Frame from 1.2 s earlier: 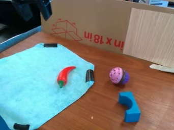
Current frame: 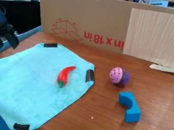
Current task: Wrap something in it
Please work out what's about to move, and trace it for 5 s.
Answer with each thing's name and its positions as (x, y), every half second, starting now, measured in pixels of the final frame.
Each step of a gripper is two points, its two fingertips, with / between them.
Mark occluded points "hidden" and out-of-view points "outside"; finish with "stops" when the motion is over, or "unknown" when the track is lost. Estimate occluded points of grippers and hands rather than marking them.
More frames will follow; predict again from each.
light blue cloth: (36, 82) (36, 82) (36, 82) (35, 82) (34, 82) (34, 82) (37, 82) (40, 85) (45, 87) (49, 87) (54, 88)
black robot gripper: (0, 48)/(14, 49) outside outside outside outside outside outside (28, 79)/(32, 77) (45, 72)/(48, 71) (58, 72)/(61, 71) (70, 73)/(73, 72)

